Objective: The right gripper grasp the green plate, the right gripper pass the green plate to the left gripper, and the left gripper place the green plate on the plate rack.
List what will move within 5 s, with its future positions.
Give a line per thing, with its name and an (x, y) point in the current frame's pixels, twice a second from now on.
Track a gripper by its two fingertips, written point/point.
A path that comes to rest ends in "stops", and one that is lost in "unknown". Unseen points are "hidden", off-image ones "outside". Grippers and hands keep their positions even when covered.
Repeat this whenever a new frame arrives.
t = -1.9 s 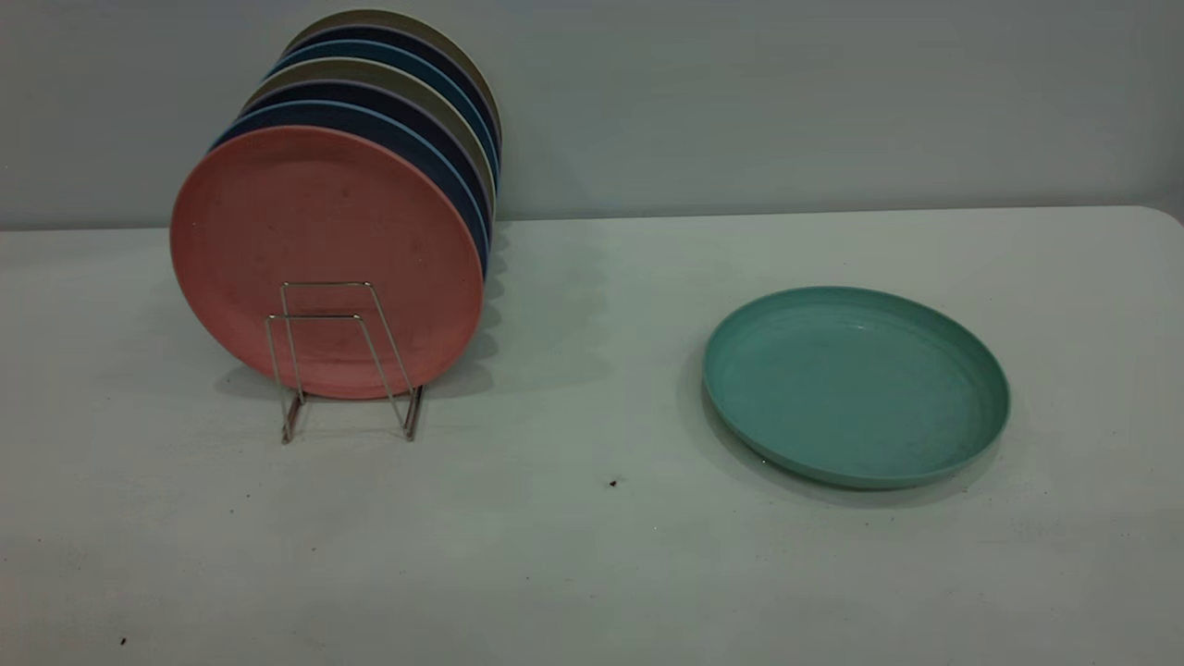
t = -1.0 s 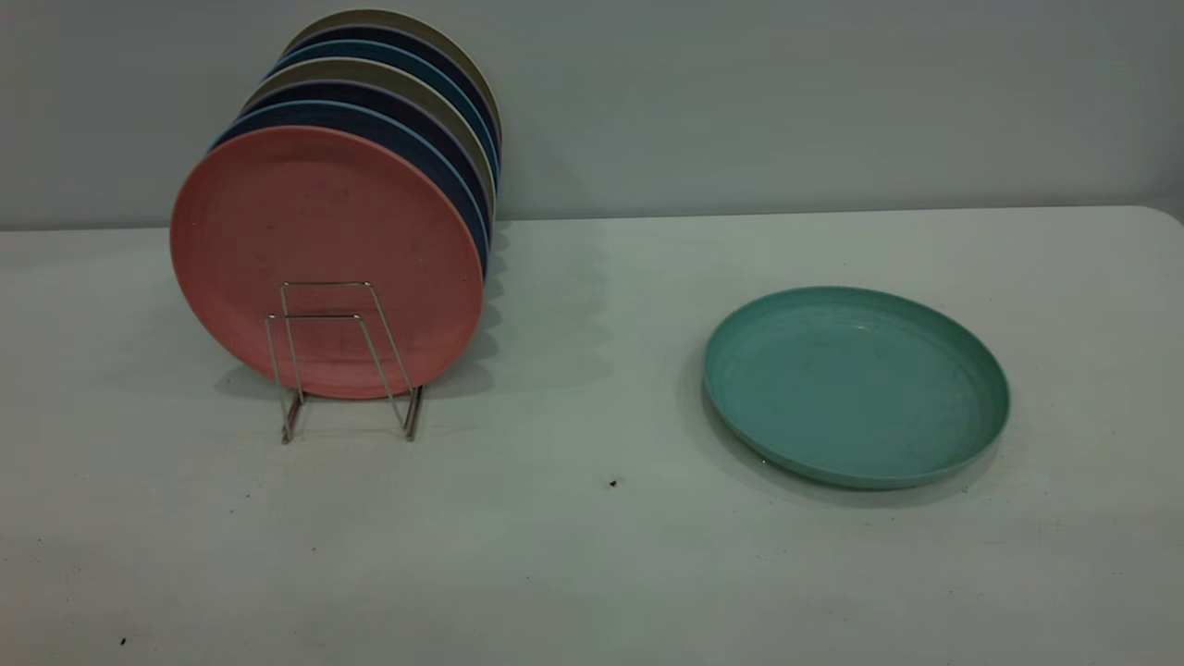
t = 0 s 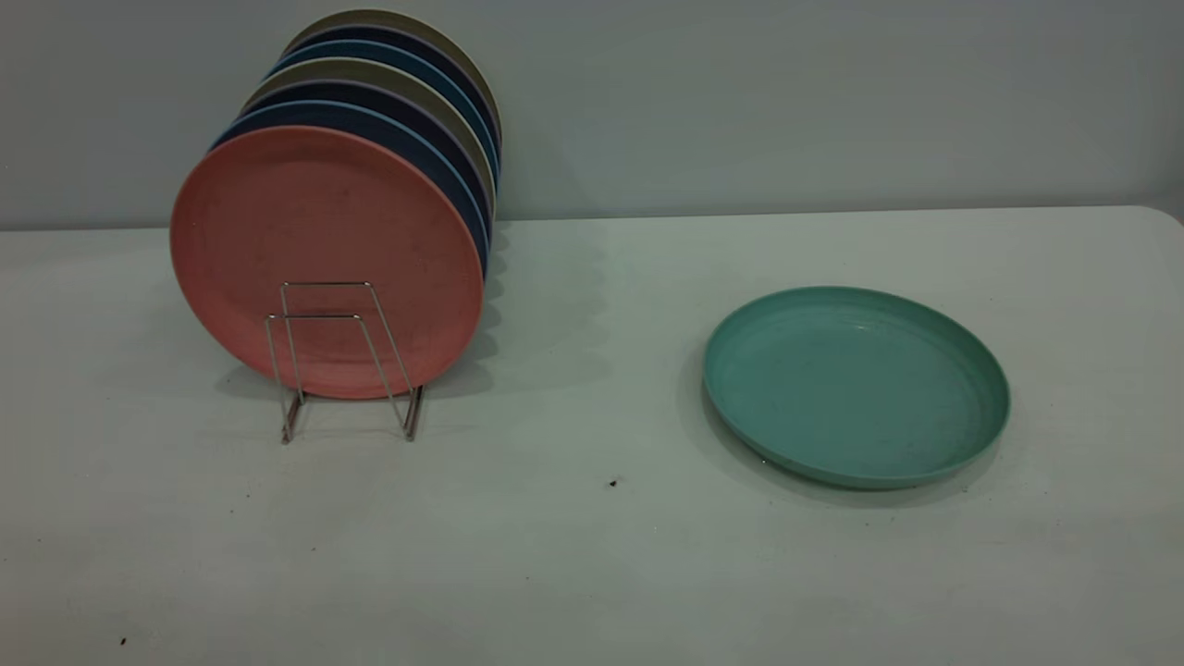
green plate: (857, 387) (857, 387) (857, 387) (857, 387) (857, 387) (855, 386) (853, 385) (856, 383) (862, 363) (740, 295) (640, 289)
robot's left gripper: outside outside (59, 119)/(104, 70) (69, 128)/(117, 82) (68, 127)/(116, 82) (68, 127)/(117, 82) (69, 125)/(117, 80) (69, 125)/(117, 80) (102, 168)/(147, 118) (218, 244)/(258, 190) (285, 258)/(323, 212)
robot's right gripper: outside outside outside (1043, 265)/(1098, 293) (989, 348)/(1037, 371) (977, 360)/(1021, 385) (981, 371)/(997, 381) (987, 392)/(990, 394) (996, 357)/(997, 358) (891, 282)/(892, 283) (800, 278)/(801, 279)

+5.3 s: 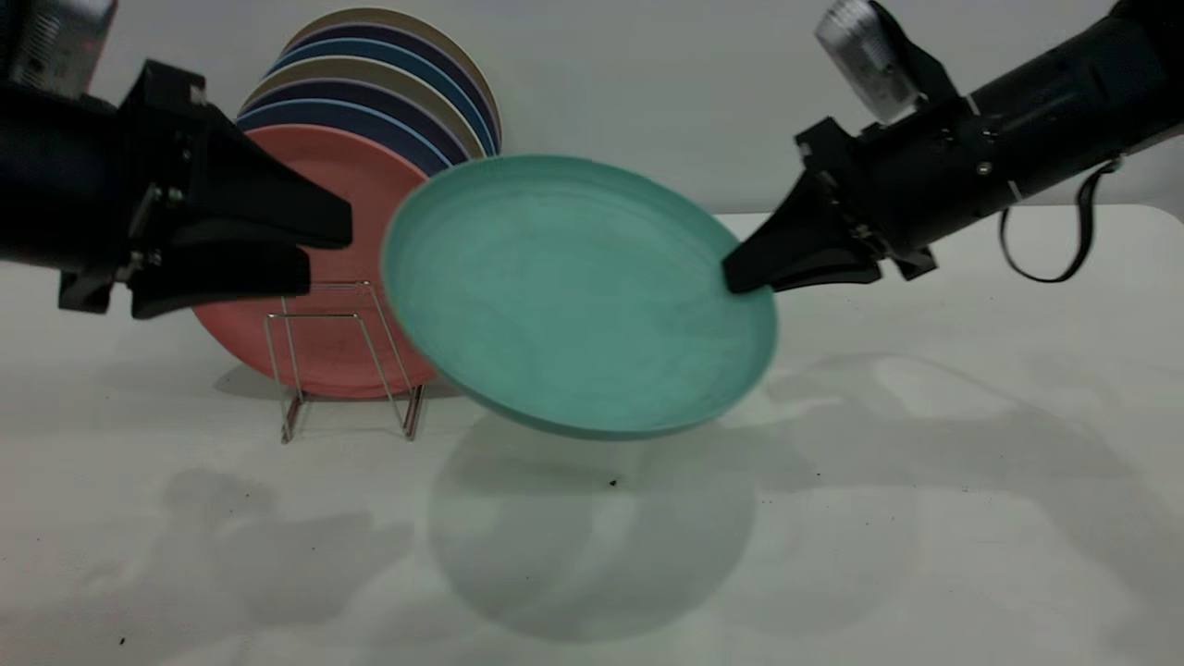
green plate: (579, 296) (463, 264) (403, 276) (352, 234) (278, 155) (224, 134) (227, 148) (251, 211) (276, 258) (315, 289) (320, 292)
robot's left gripper: (310, 273)/(347, 228) (317, 270)/(351, 226) (320, 253)/(331, 241) (291, 126)/(302, 133) (226, 70)/(224, 88) (208, 13)/(207, 33) (217, 41)/(216, 60) (242, 111)/(242, 128) (265, 177)/(265, 192) (276, 152)/(280, 189) (235, 68)/(232, 122)
robot's right gripper: (736, 278)/(737, 279) (642, 261)/(643, 263) (598, 221)/(618, 244) (726, 196)/(756, 254) (823, 231)/(847, 277) (824, 232)/(849, 278) (830, 246)/(855, 290) stops

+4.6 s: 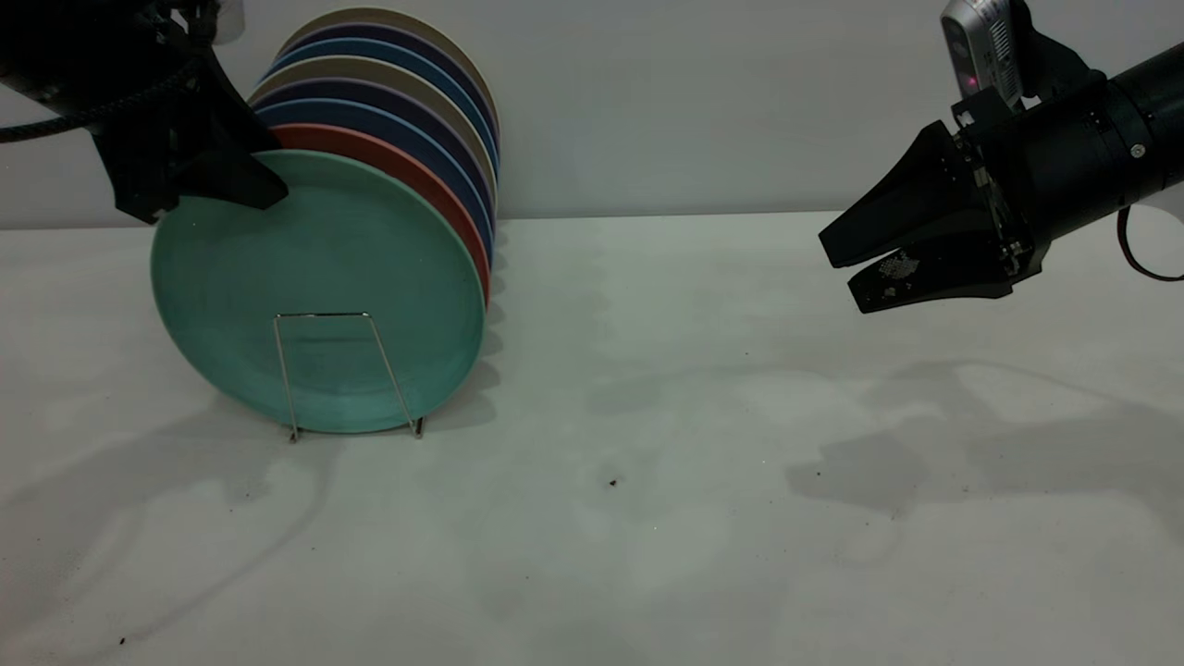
robot's left gripper: (276, 150)/(281, 192) (219, 63)/(214, 116) outside outside outside outside outside outside outside outside outside
robot's right gripper: (833, 253)/(858, 296) (833, 253)/(858, 296) (924, 317)/(977, 344) (1111, 210)/outside outside outside outside outside outside outside outside

